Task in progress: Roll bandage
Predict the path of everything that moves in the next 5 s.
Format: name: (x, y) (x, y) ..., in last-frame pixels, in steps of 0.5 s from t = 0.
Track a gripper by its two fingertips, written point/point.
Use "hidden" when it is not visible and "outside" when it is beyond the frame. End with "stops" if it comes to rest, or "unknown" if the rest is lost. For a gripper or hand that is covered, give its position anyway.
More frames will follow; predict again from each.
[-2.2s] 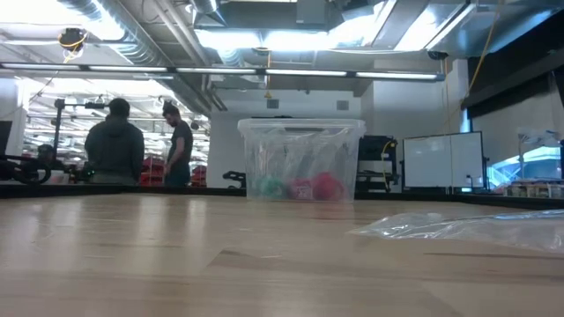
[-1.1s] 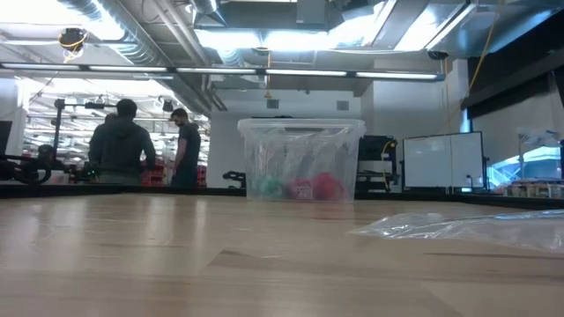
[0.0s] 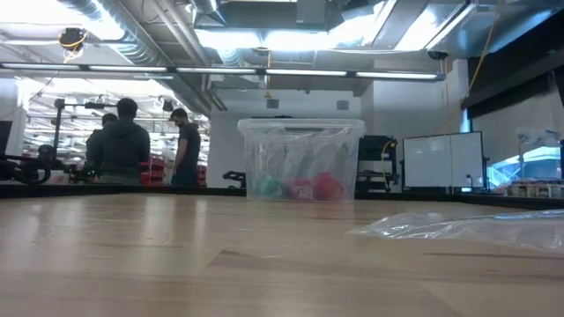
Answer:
robot's left gripper: outside outside outside outside outside outside outside outside outside (276, 9)/(277, 7) outside

